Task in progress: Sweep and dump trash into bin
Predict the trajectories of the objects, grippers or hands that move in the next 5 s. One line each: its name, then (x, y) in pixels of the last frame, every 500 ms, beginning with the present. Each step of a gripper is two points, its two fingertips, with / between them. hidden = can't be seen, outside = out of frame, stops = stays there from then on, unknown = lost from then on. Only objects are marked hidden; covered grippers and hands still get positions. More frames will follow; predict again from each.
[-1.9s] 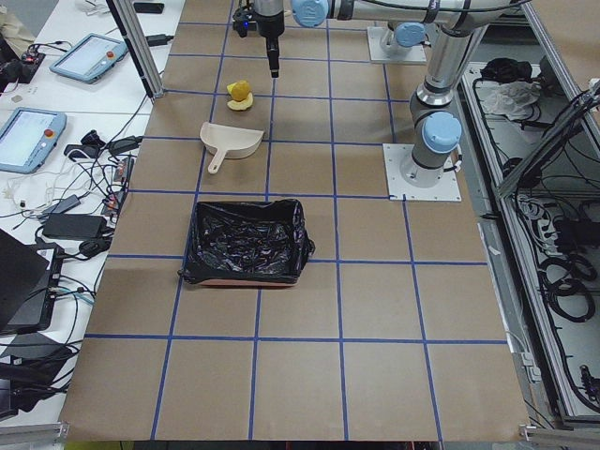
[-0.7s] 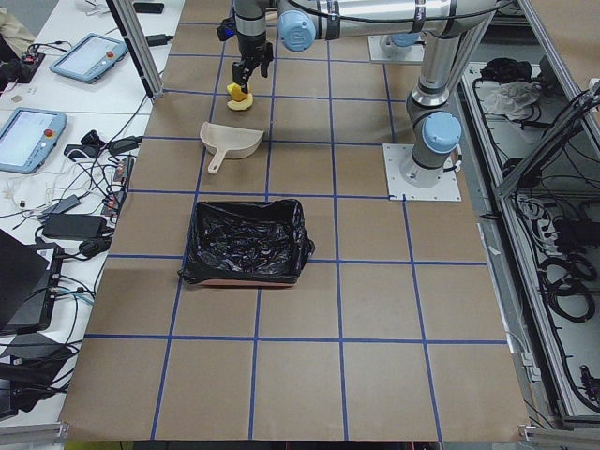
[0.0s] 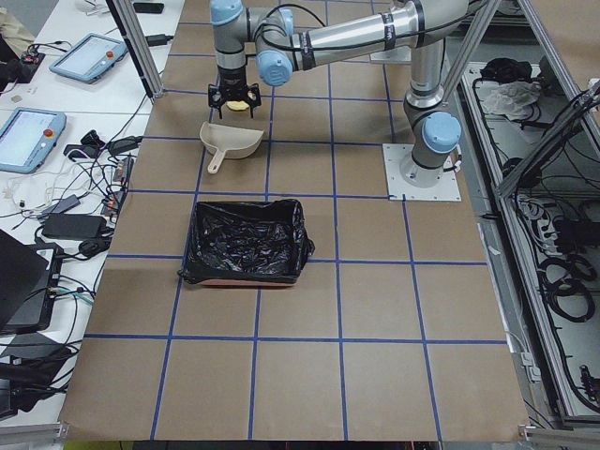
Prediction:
robot's left gripper: (223, 119)/(251, 117) (210, 143)/(236, 148) (208, 159)/(232, 163) (208, 163)/(229, 167) (214, 166)/(223, 167) (215, 163)/(224, 164) (217, 161)/(226, 161) stops
robot's right gripper: outside (282, 4)/outside (282, 15)/(282, 4) (282, 21)/(282, 10) (282, 23)/(282, 13) (282, 25)/(283, 16) (280, 23)/(280, 14) (280, 22)/(280, 18) (279, 22)/(279, 19) (275, 21)/(275, 18) (272, 29)/(273, 26)

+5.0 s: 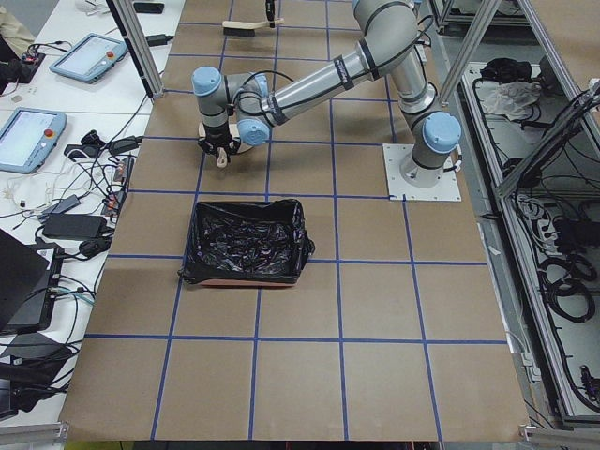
beige hand brush with black bristles: (247, 27) (242, 40) (244, 54) (246, 69) (245, 80) (243, 91) (243, 97) hidden hidden hidden hidden
pale curved bread piece: hidden hidden hidden hidden hidden hidden (239, 121) (239, 127) (239, 132) (240, 136) (241, 138)
robot's right gripper: (272, 29)/(273, 26) (268, 42)/(269, 39) (269, 58)/(270, 54) (271, 71)/(272, 67) (275, 81)/(276, 77) (274, 90)/(275, 86) (270, 102)/(272, 99) (271, 113)/(274, 110) (267, 119)/(270, 116) (267, 122)/(270, 119) (270, 116)/(273, 112)

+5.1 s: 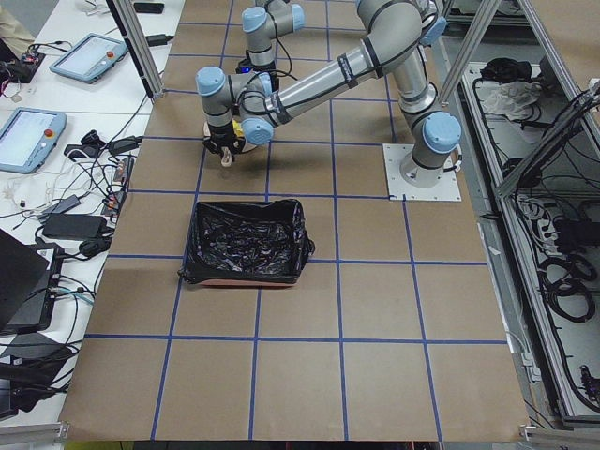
beige dustpan: (232, 138) (232, 136) (233, 136) (234, 135) (243, 157) (252, 181) (260, 212) (264, 233) (261, 243) (254, 247) (247, 252)
beige hand brush with black bristles: hidden (247, 84) (247, 63) (247, 28) (250, 18) (252, 12) (255, 15) (256, 17) (257, 19) stops
yellow-brown toy potato: (234, 131) (235, 131) (236, 130) (238, 129) (246, 151) (252, 177) (255, 208) (254, 230) (250, 239) (244, 241) (239, 243)
yellow and green sponge: (233, 126) (233, 125) (234, 124) (234, 122) (242, 142) (250, 166) (255, 193) (257, 214) (256, 224) (254, 227) (253, 231)
pale curved bread piece: (241, 139) (242, 137) (243, 135) (246, 131) (255, 153) (264, 179) (268, 209) (269, 232) (267, 243) (263, 248) (259, 252)
robot's left gripper: (225, 160)/(234, 160) (225, 160)/(233, 160) (224, 157)/(233, 157) (225, 159)/(235, 159) (228, 180)/(238, 181) (230, 214)/(242, 216) (226, 243)/(237, 247) (221, 262)/(232, 268) (211, 271)/(222, 278) (202, 271)/(212, 279) (194, 264)/(203, 272)
robot's right gripper: (272, 115)/(275, 111) (279, 101)/(281, 97) (273, 64)/(275, 60) (275, 30)/(276, 26) (275, 13)/(276, 10) (278, 16)/(278, 12) (279, 16)/(279, 13) (280, 19)/(281, 15) stops

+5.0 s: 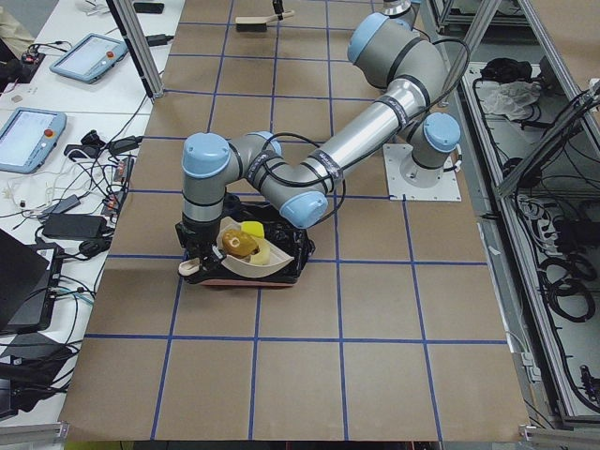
beige dustpan: (247, 252) (245, 249) (242, 241) (241, 223) (237, 200) (231, 167) (224, 134) (225, 133) (228, 135) (230, 137) (232, 140)
yellow-brown toy potato: (238, 243) (255, 234) (266, 229) stops
yellow and green sponge: (252, 231) (263, 240) (271, 247) (272, 249) stops
pale curved bread piece: (259, 252) (275, 247) (286, 243) stops
robot's left gripper: (194, 264)/(203, 272) (190, 257)/(198, 265) (190, 253)/(198, 261) (188, 245)/(196, 253) (196, 212)/(206, 219) (201, 180)/(212, 183) (207, 162)/(216, 164) (213, 165)/(222, 167) (215, 165)/(224, 166) (216, 160)/(225, 161) (219, 160)/(229, 161)
robot's right gripper: (281, 22)/(281, 16) (279, 11)/outside outside outside outside outside outside stops

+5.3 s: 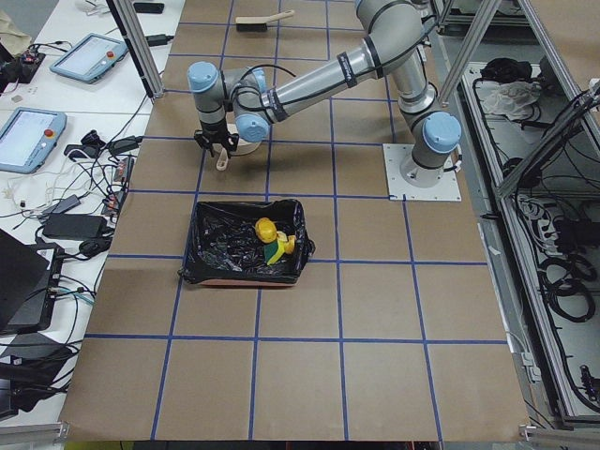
robot's left gripper: (215, 157)/(230, 158) (214, 123)/(230, 123) (228, 92)/(245, 90) (236, 82)/(255, 78) (240, 83)/(259, 78) (240, 83)/(259, 78) (240, 83)/(259, 77) (241, 82)/(258, 74) (243, 82)/(258, 70) (247, 76)/(259, 59) (258, 75)/(261, 56)

